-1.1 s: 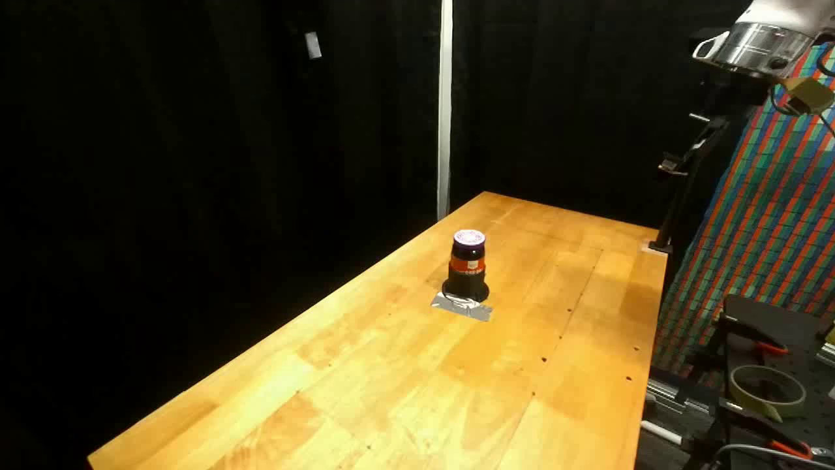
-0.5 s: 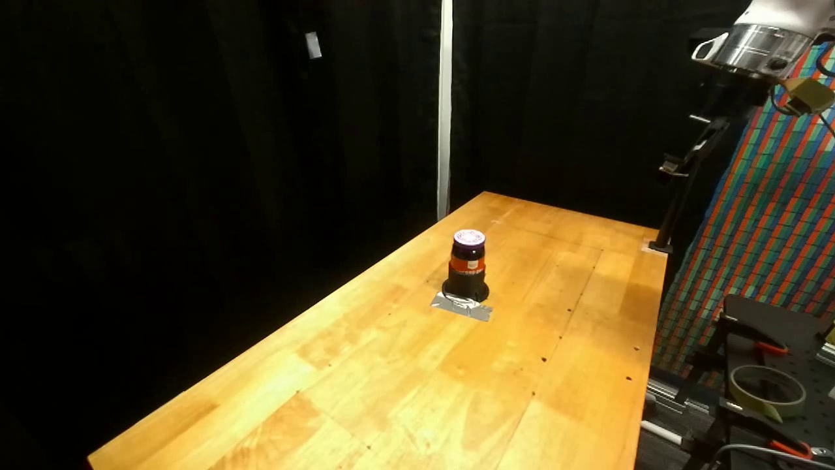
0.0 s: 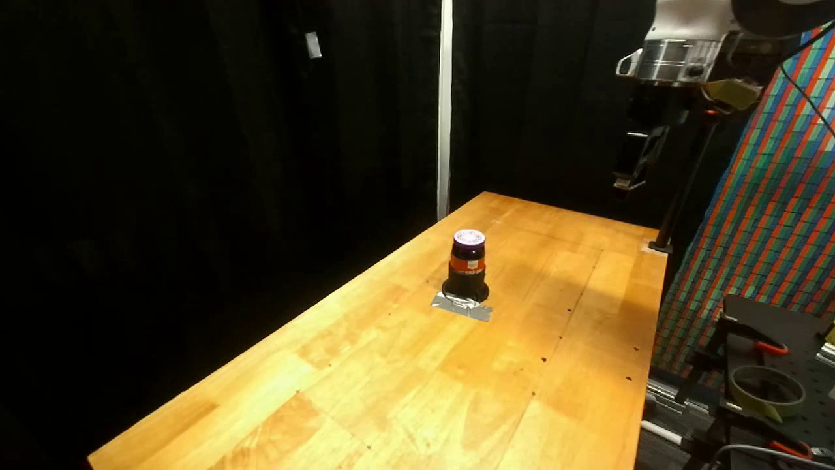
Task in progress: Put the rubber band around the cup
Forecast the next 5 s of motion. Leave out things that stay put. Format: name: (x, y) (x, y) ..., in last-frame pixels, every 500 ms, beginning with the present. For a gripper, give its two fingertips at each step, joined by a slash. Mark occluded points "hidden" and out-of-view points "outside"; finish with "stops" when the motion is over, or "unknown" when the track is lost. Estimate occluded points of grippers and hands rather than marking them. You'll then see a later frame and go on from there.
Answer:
thin rubber band: (629, 184) (558, 198) (488, 211) (471, 221) (455, 230) (457, 238) (463, 243) (466, 246) (472, 250) (478, 254) (482, 257)
gripper: (634, 187)/(620, 199) (559, 195)/(542, 218) (498, 204)/(478, 226) (469, 217)/(448, 235) (462, 224)/(441, 241) (464, 232)/(445, 249) (474, 240)/(454, 258) (476, 236)/(456, 255) (498, 239)/(478, 259) (508, 247)/(489, 268) (507, 259)/(489, 280)

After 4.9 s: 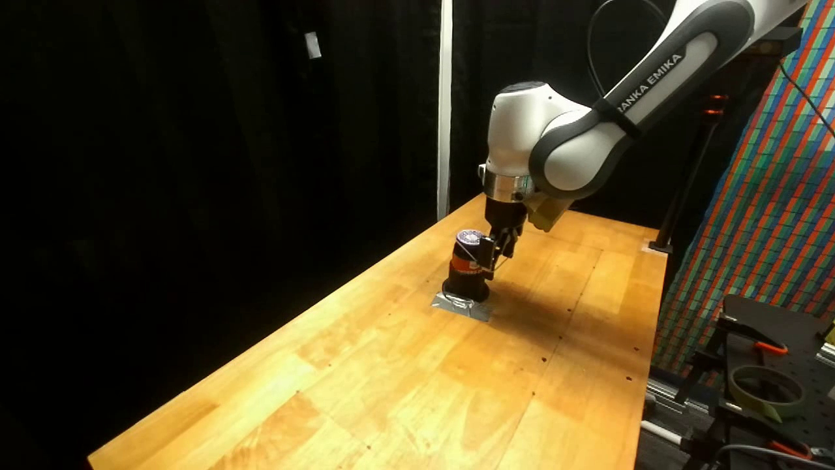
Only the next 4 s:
gripper: (507, 256)/(489, 277) (506, 260)/(488, 280) (504, 259)/(486, 279) (504, 254)/(484, 275) (502, 257)/(483, 276) (498, 269)/(492, 276) (501, 250)/(500, 251) (506, 259)/(506, 260) (510, 247)/(509, 247)

